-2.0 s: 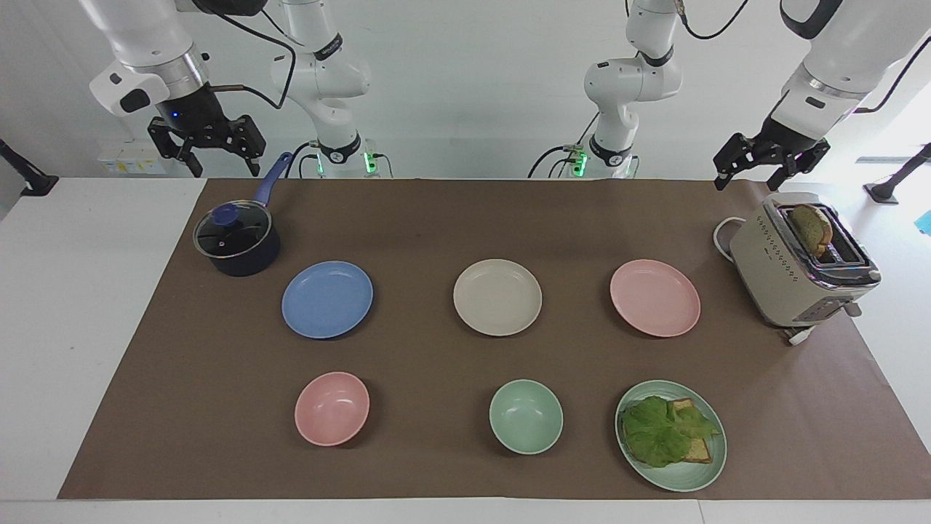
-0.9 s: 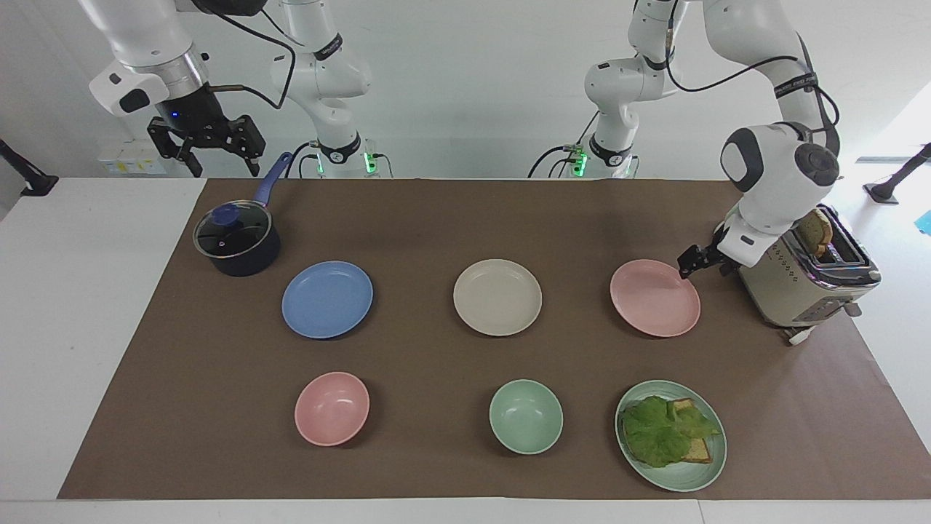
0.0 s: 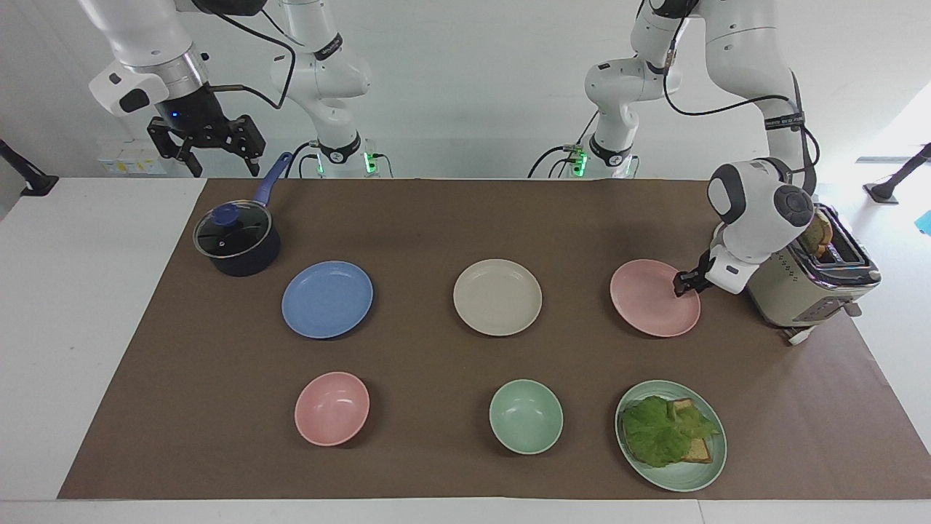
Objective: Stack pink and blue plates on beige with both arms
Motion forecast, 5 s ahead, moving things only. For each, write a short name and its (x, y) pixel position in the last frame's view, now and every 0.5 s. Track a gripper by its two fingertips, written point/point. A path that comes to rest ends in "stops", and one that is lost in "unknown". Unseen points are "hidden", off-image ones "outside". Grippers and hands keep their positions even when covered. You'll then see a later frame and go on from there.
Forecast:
pink plate: (655, 297) (656, 300) (632, 289) (533, 290) (495, 286) (496, 289) stops
blue plate: (327, 298) (327, 298) (327, 298) (327, 298) (327, 298) (327, 298) (327, 298) (327, 298) (329, 297) (330, 292) (341, 276)
robot's left gripper: (678, 294)/(697, 290) (694, 287)/(695, 286) (673, 277)/(674, 276) (573, 277)/(574, 277) (529, 273)/(530, 272) (529, 274)/(537, 273) (542, 268)/(576, 263) (669, 228)/(712, 223) (719, 192)/(767, 189) (720, 183)/(769, 181) (720, 183)/(769, 181)
robot's right gripper: (200, 173)/(254, 172) (200, 173)/(254, 172) (200, 173)/(254, 172) (199, 174)/(252, 173) (222, 228)/(273, 224) (260, 285)/(305, 275) (263, 299)/(304, 288) (267, 310)/(304, 297) (286, 307)/(294, 304) (286, 300)/(289, 298) (285, 278)/(288, 277)

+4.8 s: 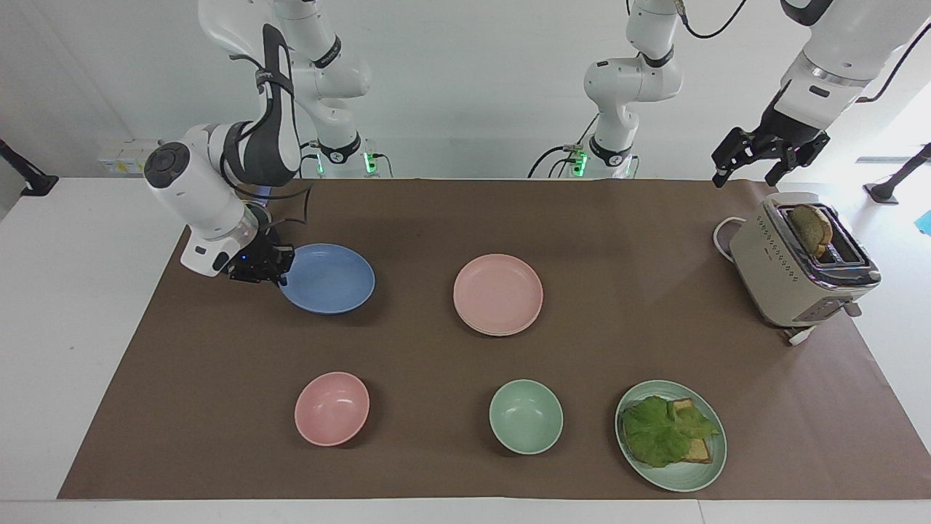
blue plate: (327, 278) (367, 272) (440, 271) (475, 278) (491, 290) (499, 293) stops
robot's right gripper: (281, 284)/(284, 283) (321, 274)/(324, 274) (397, 266)/(400, 265) (430, 272)/(433, 271) (448, 282)/(451, 282) (457, 285)/(459, 285) (455, 289)/(458, 289) (448, 291)/(464, 290) (389, 296)/(431, 295) (312, 285)/(359, 287) (249, 236)/(300, 237)

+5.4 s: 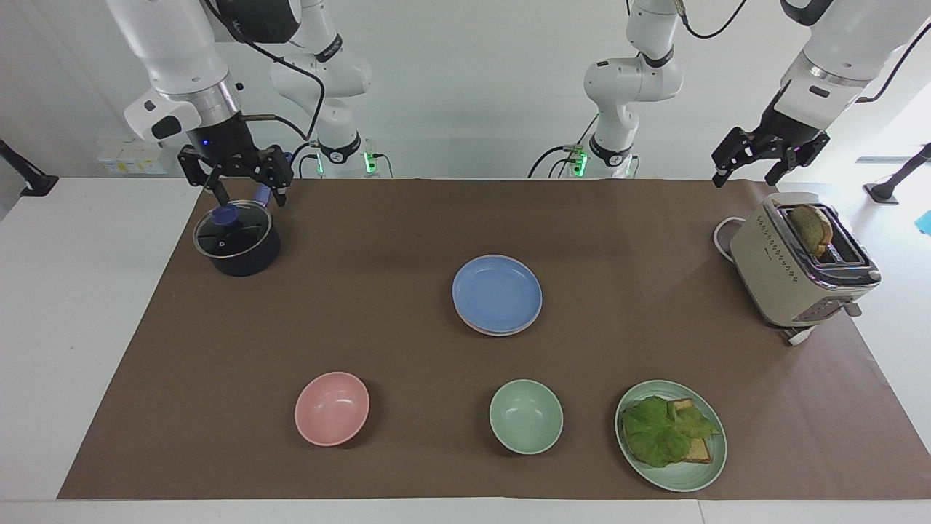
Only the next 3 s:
robot's right gripper: (228, 203)/(281, 204) (225, 171)/(278, 171) stops

